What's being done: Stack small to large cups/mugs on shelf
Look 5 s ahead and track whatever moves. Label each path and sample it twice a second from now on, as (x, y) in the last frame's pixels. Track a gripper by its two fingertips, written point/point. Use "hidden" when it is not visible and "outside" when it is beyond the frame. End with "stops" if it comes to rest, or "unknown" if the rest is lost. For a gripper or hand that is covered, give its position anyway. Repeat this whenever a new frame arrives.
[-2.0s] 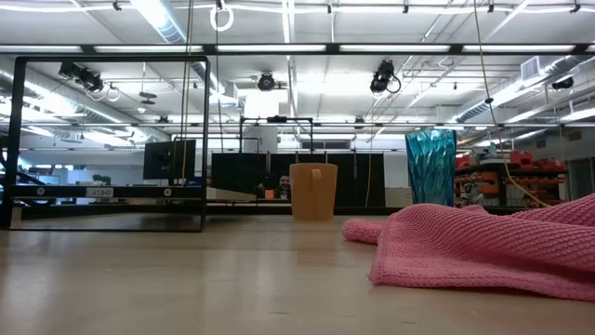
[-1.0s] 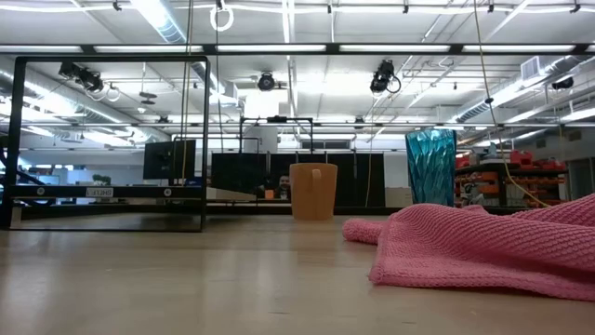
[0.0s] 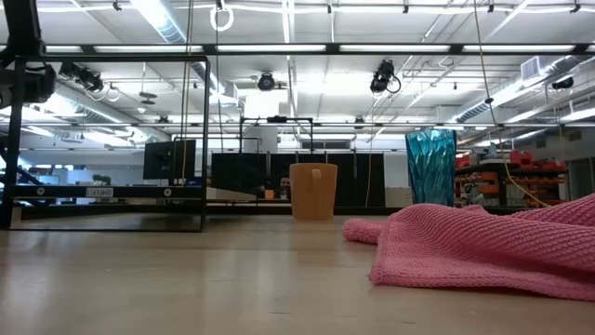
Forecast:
blue translucent tumbler: (431, 172) (431, 172) (431, 172) (431, 172) (430, 172) (430, 172) (397, 140) (357, 100) (314, 72) (282, 96) (277, 125)
robot's right gripper: outside (422, 14)/(423, 15) (441, 88)/(442, 89) (443, 127)/(448, 129) (436, 137)/(443, 139) (436, 150)/(440, 151) (432, 146)/(432, 146) (384, 75)/(384, 76) (330, 58)/(330, 59) (298, 83)/(299, 83) (288, 110)/(288, 110)

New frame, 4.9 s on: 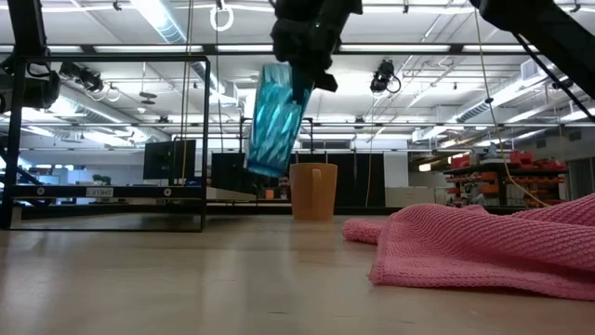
blue translucent tumbler: (277, 119) (276, 147) (275, 160) (275, 164) stops
robot's right gripper: (290, 103)/(290, 104) (286, 126)/(286, 127) (284, 137)/(284, 137) (282, 137)/(284, 138) (278, 135)/(282, 138) (284, 116)/(289, 121) outside/(311, 4) outside outside outside outside

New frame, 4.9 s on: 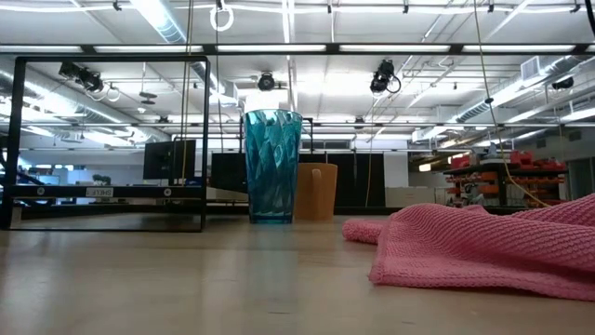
robot's left gripper: outside outside outside outside outside outside outside outside (191, 47)/(194, 44) (216, 67)/(217, 63) (236, 78)/(238, 73)
robot's right gripper: outside outside outside outside outside outside outside outside outside outside outside/(392, 9)

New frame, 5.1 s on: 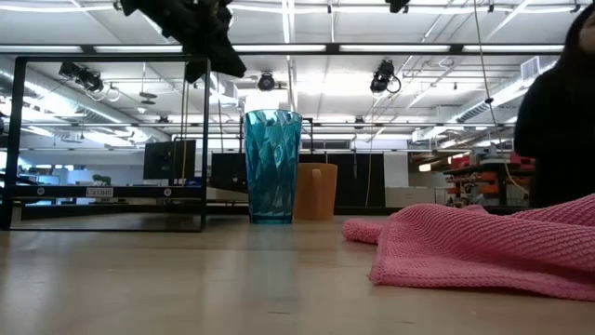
blue translucent tumbler: (272, 166) (272, 166) (272, 166) (274, 166) (272, 165) (273, 141) (237, 115) (221, 125) (212, 144) (215, 153) (208, 151)
robot's left gripper: (243, 75)/(245, 71) (243, 100)/(246, 95) (247, 107)/(251, 101) (254, 129)/(259, 123) (255, 134)/(259, 131) (260, 124)/(260, 124) (227, 78)/(227, 78) (209, 105)/(210, 105) (204, 118)/(204, 118) (201, 131)/(202, 131) (197, 126)/(197, 126)
robot's right gripper: (391, 4)/(395, 14) (404, 6)/(409, 15) (449, 63)/(455, 67) (461, 78)/(467, 83) (455, 80)/(461, 85) (454, 80)/(461, 85) (454, 76)/(458, 81) (449, 73)/(453, 79) stops

